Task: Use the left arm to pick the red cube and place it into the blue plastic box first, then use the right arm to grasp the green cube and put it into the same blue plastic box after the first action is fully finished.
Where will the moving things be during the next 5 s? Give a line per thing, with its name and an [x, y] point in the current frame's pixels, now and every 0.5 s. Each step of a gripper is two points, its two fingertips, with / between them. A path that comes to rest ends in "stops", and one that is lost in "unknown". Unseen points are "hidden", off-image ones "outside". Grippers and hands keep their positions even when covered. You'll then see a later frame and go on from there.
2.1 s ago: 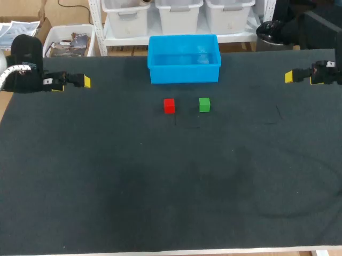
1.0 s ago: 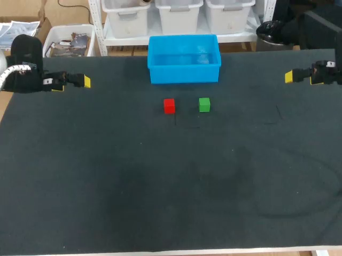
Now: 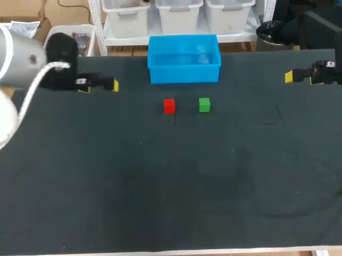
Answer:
left gripper: [118, 87]/[90, 90] [140, 83]/[109, 84] [157, 83]/[124, 84] [169, 86]/[134, 86] [177, 87]/[143, 87] [180, 87]/[146, 87] [184, 88]/[150, 88] [188, 91]/[154, 92] [188, 96]/[156, 101] [186, 103]/[155, 109] [183, 109]/[153, 113]

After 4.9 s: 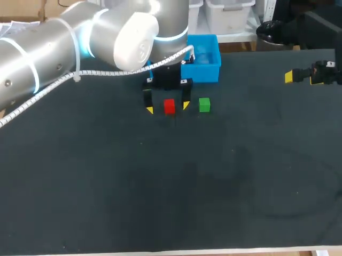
red cube: [169, 106] [170, 105] [171, 101] [173, 96] [173, 66] [167, 49] [167, 37] [168, 33] [171, 44] hidden hidden
left gripper: [183, 109]/[153, 114] [182, 108]/[153, 112] [180, 105]/[159, 108] [179, 102]/[166, 103] [180, 73]/[167, 75] [174, 56]/[161, 57] [174, 44]/[162, 46] [176, 39]/[164, 41] [179, 48]/[168, 52] [187, 45]/[163, 52] [192, 53]/[162, 55]

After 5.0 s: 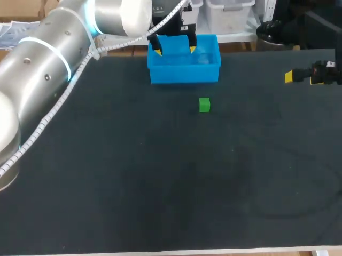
left gripper: [192, 53]/[162, 55] [189, 64]/[160, 62] [185, 76]/[157, 68] [181, 86]/[154, 73] [177, 89]/[151, 75] [169, 93]/[146, 77] [160, 98]/[141, 79] [153, 102]/[139, 83] [150, 103]/[138, 84] stops
right gripper: [285, 78]/[311, 82] [285, 78]/[311, 82] [285, 78]/[311, 82] [285, 78]/[311, 82] [285, 78]/[311, 82] [285, 78]/[311, 82] [285, 78]/[311, 82] [285, 78]/[311, 82] [285, 78]/[311, 82] [276, 74]/[302, 77] [265, 69]/[291, 71]

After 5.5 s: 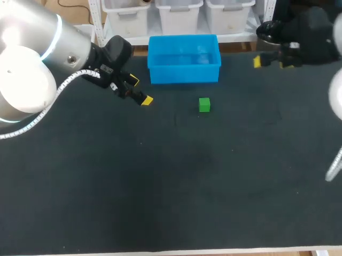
right gripper: [254, 63]/[281, 66] [231, 65]/[260, 66] [209, 66]/[239, 67] [199, 69]/[231, 68] [191, 71]/[224, 69] [187, 73]/[221, 71] [184, 75]/[218, 73] [184, 80]/[218, 77] [186, 86]/[219, 83] [188, 93]/[221, 88] [188, 100]/[220, 95]

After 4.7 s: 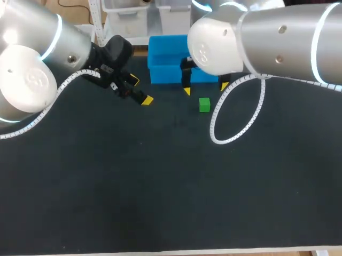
green cube: [204, 105] [204, 105] [204, 105] [204, 105] [205, 105] [207, 103] [209, 101] [210, 104] stops
right gripper: [189, 95]/[221, 91] [188, 102]/[219, 98] [187, 108]/[217, 103] [190, 111]/[219, 107] [198, 111]/[212, 109] [201, 109]/[213, 107] [201, 106]/[216, 104] [199, 109]/[220, 106] [196, 111]/[224, 108] [200, 112]/[222, 110] [205, 110]/[219, 109]

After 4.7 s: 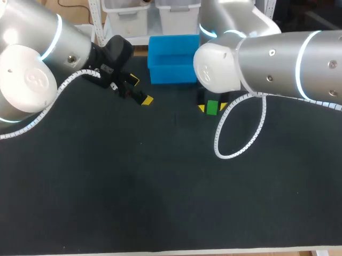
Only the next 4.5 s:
green cube: [212, 108] [212, 104] [215, 86] [213, 64] [210, 52] [207, 42] [203, 38] [202, 40] [203, 45] [203, 47]
right gripper: [204, 112]/[220, 110] [206, 109]/[218, 107] [209, 90]/[221, 88] [207, 70]/[220, 68] [204, 57]/[217, 55] [201, 47]/[213, 44] [196, 42]/[209, 40] [196, 45]/[207, 43] [197, 47]/[210, 46] [196, 47]/[212, 46]

